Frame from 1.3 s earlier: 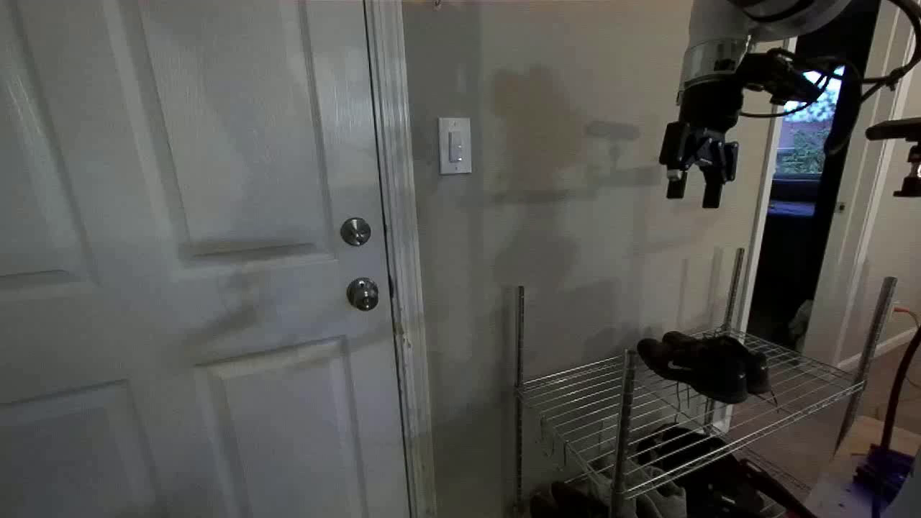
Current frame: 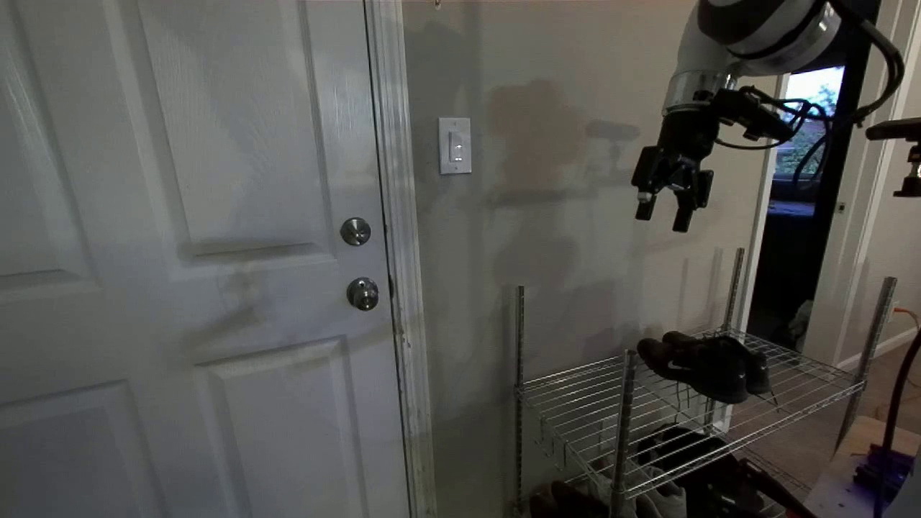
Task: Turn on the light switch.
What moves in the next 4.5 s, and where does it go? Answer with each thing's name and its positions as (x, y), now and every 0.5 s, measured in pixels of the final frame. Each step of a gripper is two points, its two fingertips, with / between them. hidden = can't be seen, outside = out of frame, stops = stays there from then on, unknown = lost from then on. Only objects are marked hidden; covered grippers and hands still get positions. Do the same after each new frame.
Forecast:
black two-finger gripper: (643, 217)/(679, 230) (601, 243)/(620, 252) (577, 246)/(582, 251) (557, 231)/(558, 236) (554, 227)/(554, 232) (542, 221)/(540, 225) (511, 204)/(509, 208) (484, 179)/(482, 183) (468, 162)/(465, 165) (462, 143)/(459, 145)

